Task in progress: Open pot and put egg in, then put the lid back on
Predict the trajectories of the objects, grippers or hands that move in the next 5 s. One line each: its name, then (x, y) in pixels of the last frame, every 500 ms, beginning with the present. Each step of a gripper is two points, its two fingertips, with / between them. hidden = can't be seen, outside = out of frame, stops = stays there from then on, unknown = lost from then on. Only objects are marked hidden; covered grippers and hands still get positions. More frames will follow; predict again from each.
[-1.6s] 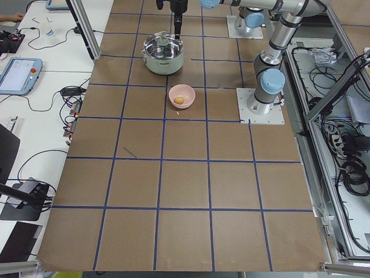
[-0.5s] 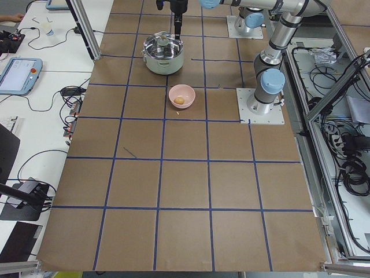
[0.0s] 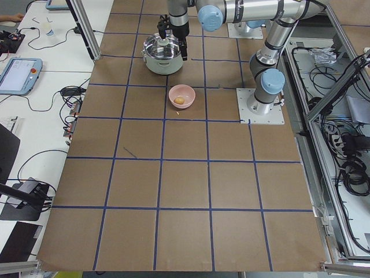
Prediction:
glass pot lid: (163, 45) (163, 45) (163, 45) (163, 45) (163, 45) (163, 45) (163, 45) (163, 45) (162, 36) (160, 23) hidden
robot's left gripper: (185, 61)/(183, 48) (187, 83)/(185, 71) (182, 95)/(182, 83) (183, 99)/(183, 88) (184, 100)/(184, 88) (181, 101)/(181, 90) (181, 102)/(181, 91) (181, 103)/(181, 91) (184, 103)/(184, 92) stops
robot's right gripper: outside (157, 9)/(159, 1) (156, 22)/(159, 14) (157, 32)/(159, 23) (158, 39)/(161, 30) (159, 43)/(162, 35) (161, 45)/(162, 37) (162, 44)/(163, 39) (160, 36)/(162, 31) (158, 16)/(159, 11) outside

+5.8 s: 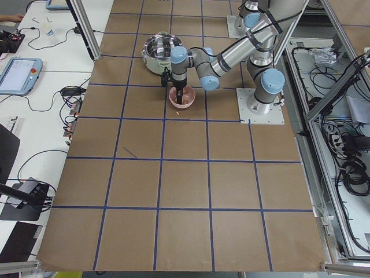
brown egg: (179, 100) (180, 100) (180, 101) (180, 101) (179, 100) (179, 99) (179, 97) (179, 95) (174, 81) (166, 61) (161, 47)
robot's left gripper: (179, 104)/(180, 93) (176, 103)/(178, 93) (177, 104)/(178, 93) (177, 104)/(179, 94) (177, 104)/(179, 96) (178, 103)/(178, 97) (177, 103)/(178, 97) (176, 101)/(177, 95) (177, 88)/(178, 82) (168, 69)/(169, 63) (158, 49)/(158, 43)

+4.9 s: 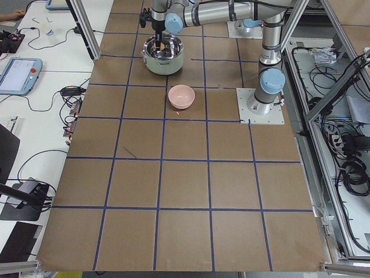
brown egg: (161, 46) (162, 47) (162, 49) (162, 55) hidden hidden hidden hidden hidden hidden hidden
glass pot lid: hidden hidden hidden hidden hidden hidden hidden (164, 10) (163, 23) (162, 37) (162, 44)
robot's left gripper: (158, 51)/(159, 46) (159, 49)/(159, 45) (160, 52)/(161, 47) (161, 53)/(162, 48) (160, 52)/(162, 43) (164, 42)/(166, 32) (176, 37)/(177, 26) (178, 45)/(180, 33) stops
robot's right gripper: outside outside outside outside outside outside outside (164, 6)/(166, 1) (160, 24)/(162, 20) (159, 38)/(162, 34) (159, 40)/(162, 35)

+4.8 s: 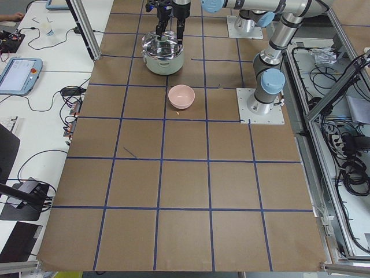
robot's right gripper: (159, 39)/(162, 35) (160, 40)/(162, 36) (160, 41)/(163, 36) (160, 41)/(163, 37) (160, 42)/(163, 37) (158, 36)/(161, 30) (153, 13)/(157, 6) outside outside stops

